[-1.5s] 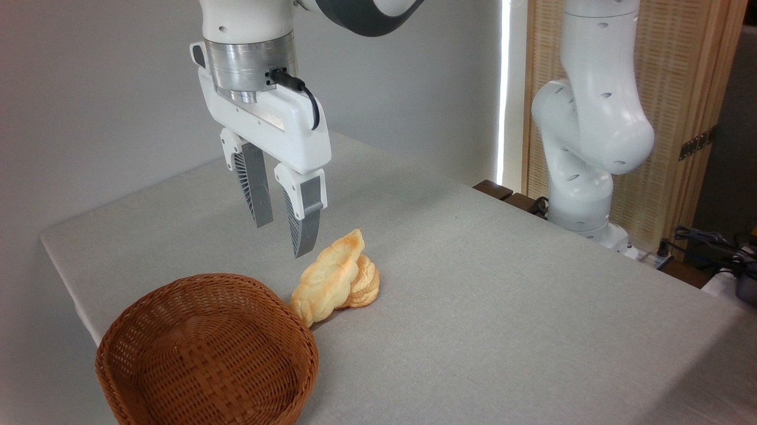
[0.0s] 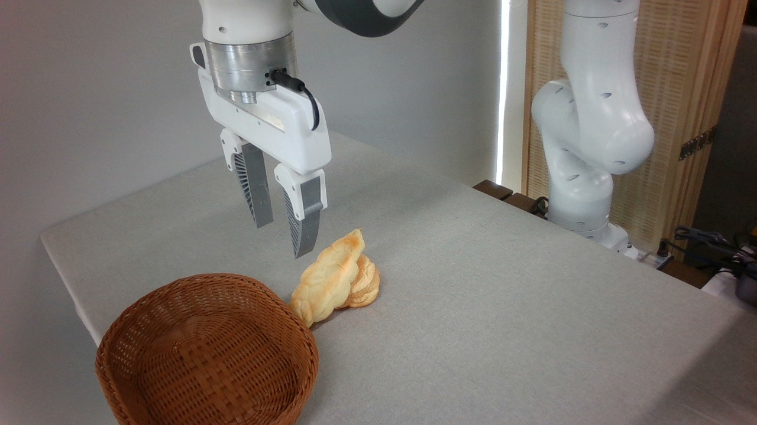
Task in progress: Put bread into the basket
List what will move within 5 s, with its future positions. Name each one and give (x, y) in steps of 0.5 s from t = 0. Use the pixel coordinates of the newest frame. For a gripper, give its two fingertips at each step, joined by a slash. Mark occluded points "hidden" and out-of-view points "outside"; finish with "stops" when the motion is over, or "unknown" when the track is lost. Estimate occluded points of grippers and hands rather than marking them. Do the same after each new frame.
long braided bread: (328, 279) (328, 279) (328, 279) (328, 279) (328, 279) (328, 279) (323, 277) (318, 274) (316, 271) (315, 258) (314, 238)
robot gripper: (265, 226)/(303, 255) (265, 226)/(303, 255) (266, 226)/(304, 256) (272, 232)/(310, 263) (287, 249)/(324, 278) (305, 268)/(341, 295) (305, 271)/(339, 300) (304, 271)/(335, 299) (303, 272)/(326, 292) (303, 259)/(321, 275) (304, 237)/(321, 252)

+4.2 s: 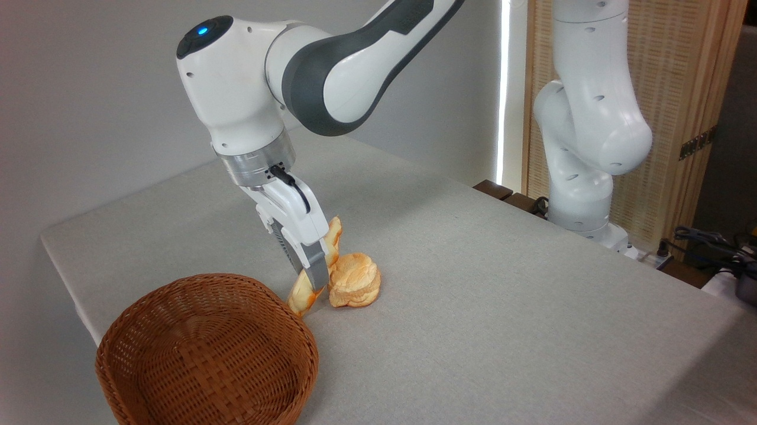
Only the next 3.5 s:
long braided bread: (316, 270) (315, 250) (313, 230) (255, 222) (202, 250) (182, 300) (236, 345) (248, 349)
robot gripper: (303, 273)/(321, 288) (303, 250)/(321, 266) (304, 228)/(322, 243) (248, 216)/(265, 233) (197, 242)/(213, 261) (166, 264)/(187, 292) (166, 262)/(194, 297) (223, 248)/(258, 278)

